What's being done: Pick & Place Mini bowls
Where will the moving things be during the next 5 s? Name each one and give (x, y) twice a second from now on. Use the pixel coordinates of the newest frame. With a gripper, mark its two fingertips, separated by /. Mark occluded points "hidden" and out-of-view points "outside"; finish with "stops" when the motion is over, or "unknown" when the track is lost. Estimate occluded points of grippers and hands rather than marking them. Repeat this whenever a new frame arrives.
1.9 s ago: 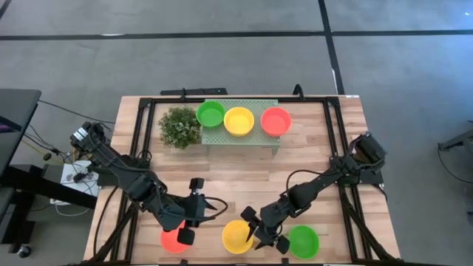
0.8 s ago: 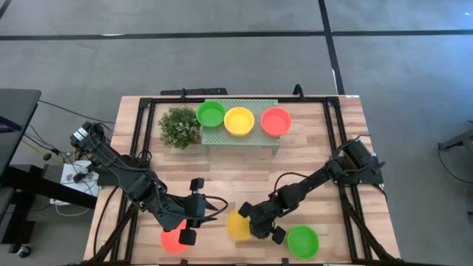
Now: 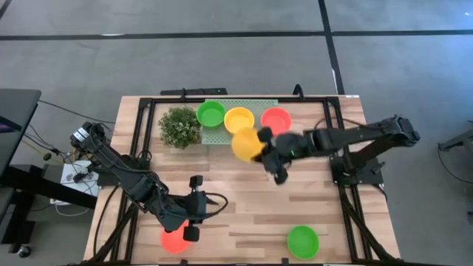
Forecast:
yellow mini bowl: (248, 144) (237, 121) stops
green mini bowl: (303, 242) (303, 242) (303, 242) (303, 242) (303, 242) (303, 242) (303, 242) (303, 242) (304, 239) (292, 225) (264, 195)
robot's left gripper: (219, 205)/(219, 212) (220, 194)/(220, 201) (220, 193)/(221, 200) (221, 193)/(221, 200) (221, 194)/(222, 201) (222, 194)/(223, 201) (223, 194)/(223, 201) (223, 193)/(224, 200) (224, 191)/(225, 198) (233, 202)/(233, 209) (251, 202)/(249, 208)
robot's right gripper: (252, 162)/(252, 161) (243, 137)/(243, 137) (245, 136)/(245, 135) (246, 136)/(245, 133) (271, 152)/(270, 147) (300, 195)/(298, 190) (308, 220)/(307, 216) (304, 230)/(303, 226) (303, 228)/(303, 224) (289, 212)/(289, 212) (265, 185)/(265, 184)

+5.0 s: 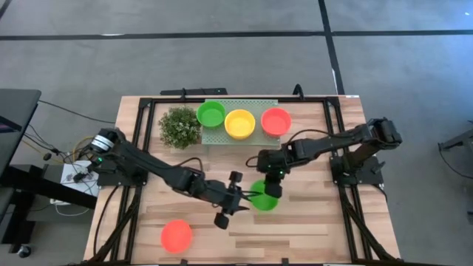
green mini bowl: (264, 195) (262, 194) (263, 191) (260, 192) (256, 195) (245, 199) (221, 162) (200, 107) (210, 109) (210, 113) (211, 115)
robot's left gripper: (251, 202)/(249, 208) (255, 195)/(251, 203) (254, 195)/(251, 203) (254, 198)/(250, 204) (251, 206)/(251, 206) (242, 217)/(242, 218) (221, 180)/(221, 180) (205, 117)/(205, 117) (214, 122)/(215, 122) (215, 124)/(215, 125) (216, 123)/(218, 129)
robot's right gripper: (265, 185)/(265, 184) (264, 182)/(264, 182) (267, 181)/(267, 181) (264, 182)/(264, 182) (258, 183)/(259, 180) (266, 171)/(266, 168) (284, 176)/(283, 172) (280, 173)/(279, 170) stops

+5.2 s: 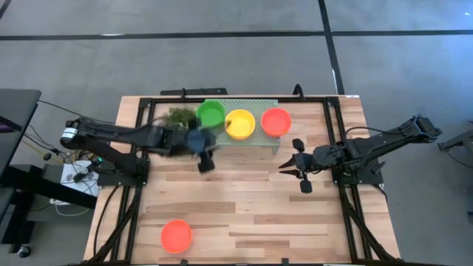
red-orange mini bowl: (176, 236) (176, 236) (180, 232) (183, 229) (193, 220) (225, 191) (225, 190) (225, 191) (227, 192) (235, 188) (252, 178)
robot's left gripper: (218, 137)/(220, 145) (207, 206)/(208, 214) (184, 218)/(186, 225) (173, 212)/(175, 219) (188, 208)/(188, 208) (215, 183)/(215, 183) (217, 183)/(217, 183) (217, 183)/(217, 183) (218, 184)/(218, 184) (223, 182)/(225, 184) (230, 178)/(232, 181)
robot's right gripper: (280, 172)/(279, 169) (276, 178)/(275, 174) (271, 186)/(269, 183) (270, 186)/(269, 183) (264, 192)/(262, 188) (250, 206)/(247, 202) (239, 207)/(234, 202) (239, 203)/(234, 199) (241, 197)/(237, 194) (241, 199)/(241, 199) (254, 204)/(254, 204)

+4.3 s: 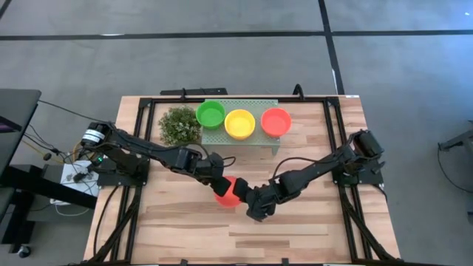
red-orange mini bowl: (228, 191) (245, 182) (262, 173) (284, 127) (277, 120) (278, 117) (277, 120) (275, 123) (271, 123) stops
robot's left gripper: (221, 182)/(222, 183) (229, 179)/(231, 182) (228, 181)/(229, 184) (229, 182)/(230, 186) (229, 182)/(230, 187) (229, 182)/(230, 186) (229, 182)/(230, 186) (229, 182)/(230, 187) (229, 182)/(230, 187) (229, 181)/(229, 186) (194, 156)/(194, 161)
robot's right gripper: (241, 199)/(240, 199) (248, 200)/(248, 200) (266, 202)/(266, 202) (282, 146)/(282, 146) (278, 135)/(278, 135) (278, 130)/(278, 129) (277, 133)/(277, 133) (272, 136)/(271, 133) (264, 136)/(263, 133) (275, 141)/(275, 137) (298, 158)/(297, 154)

